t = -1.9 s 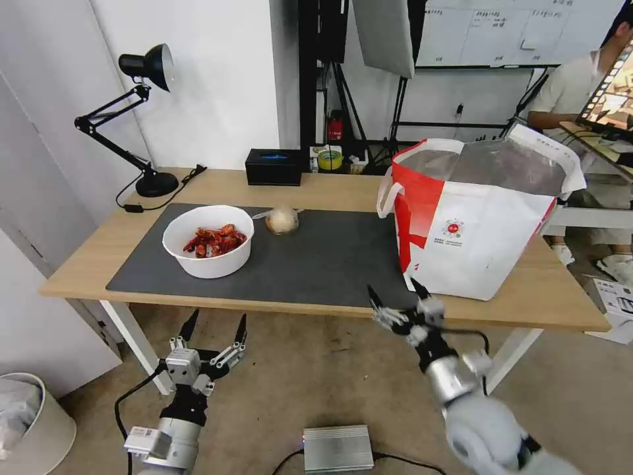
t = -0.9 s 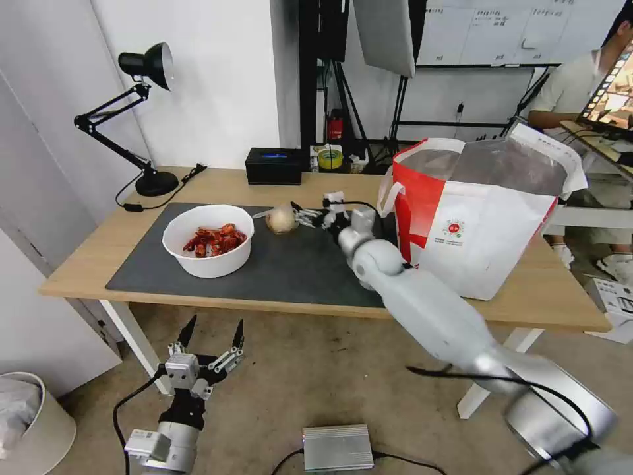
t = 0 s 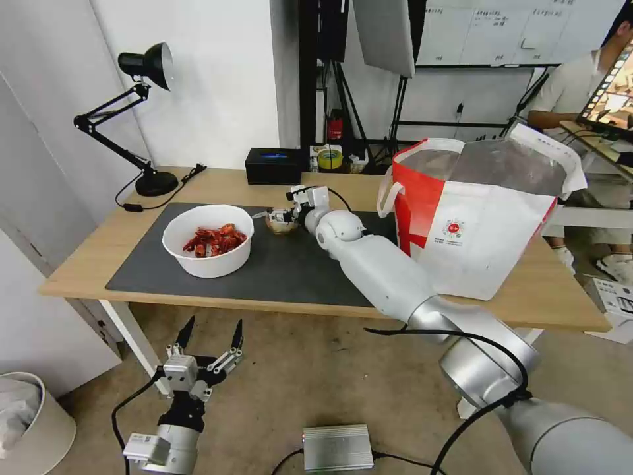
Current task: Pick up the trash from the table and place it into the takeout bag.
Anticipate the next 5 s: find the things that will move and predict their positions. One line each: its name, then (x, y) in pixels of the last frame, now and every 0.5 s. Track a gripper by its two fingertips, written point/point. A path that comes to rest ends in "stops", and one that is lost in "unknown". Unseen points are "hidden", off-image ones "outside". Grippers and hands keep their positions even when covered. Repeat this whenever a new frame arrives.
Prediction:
crumpled plastic wrapper: (282, 220) (282, 220) (281, 219) (287, 216) (312, 216) (363, 182) (425, 125) (452, 140) (456, 143) hidden hidden
robot's left gripper: (192, 319)/(241, 322) (193, 322)/(242, 325) (196, 323)/(245, 326) (194, 321)/(244, 324) (190, 320)/(241, 323) (198, 322)/(248, 325) stops
robot's right gripper: (299, 202)/(269, 210) (298, 210)/(268, 219) (297, 217)/(273, 225) (289, 222)/(280, 224) (312, 224)/(312, 224) (350, 203)/(349, 203) (410, 137)/(408, 137) (452, 155)/(450, 155) (460, 154)/(451, 154) (478, 153)/(441, 153) (462, 138)/(414, 141)

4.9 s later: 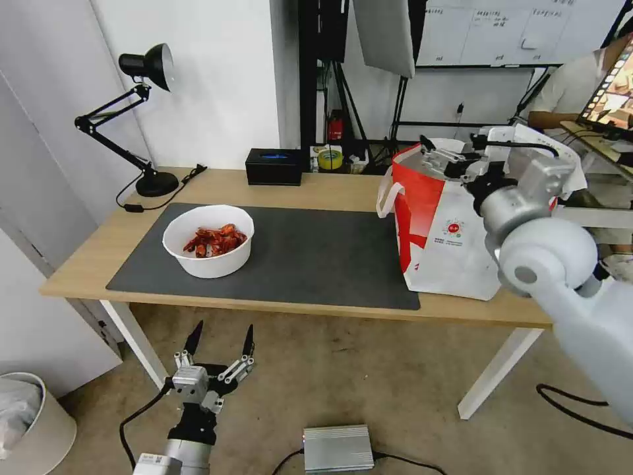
robot's left gripper: (201, 325)/(252, 328) (192, 318)/(244, 320) (183, 315)/(235, 316) (184, 315)/(236, 316) (184, 314)/(236, 315) (147, 271)/(198, 267) (129, 228)/(171, 218) (144, 233)/(180, 222) (150, 247)/(185, 239) (158, 250)/(191, 240) (163, 248)/(190, 241)
robot's right gripper: (472, 138)/(423, 140) (429, 178)/(385, 193) (420, 260)/(377, 278) (421, 301)/(378, 315) (423, 308)/(379, 321) stops

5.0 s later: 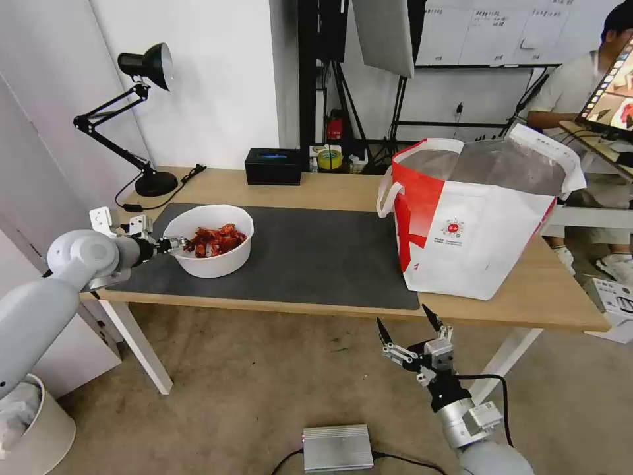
white bowl of crayfish shells: (209, 240) (208, 241) (218, 228) (236, 210) (285, 176) (337, 140) (381, 121) (420, 113) (434, 124) (443, 140) (472, 156)
robot's left gripper: (163, 248)/(190, 241) (171, 244)/(178, 242) (168, 237)/(168, 237) (194, 199)/(194, 199) (237, 166)/(237, 166) (284, 124)/(284, 124) (330, 99)/(331, 99) (368, 96)/(368, 96) (392, 109)/(392, 109) (392, 122)/(392, 122) (422, 137)/(422, 137)

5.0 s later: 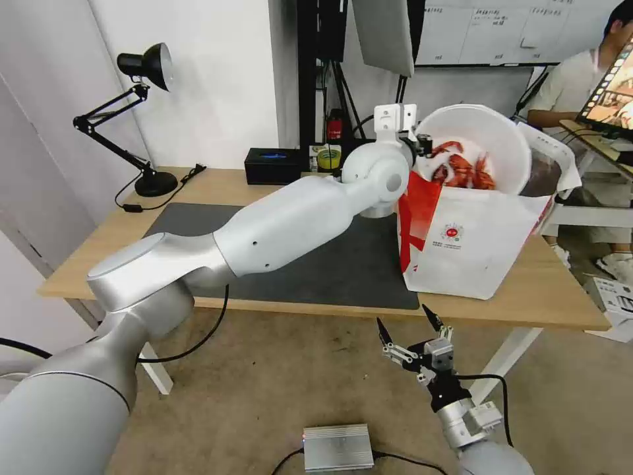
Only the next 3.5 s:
robot's left gripper: (422, 137)/(422, 137) (409, 137)/(427, 137) (380, 114)/(429, 112) (285, 153)/(329, 154) (214, 189)/(259, 194) (178, 258)/(225, 260) (160, 294)/(206, 292) (161, 301)/(206, 299)

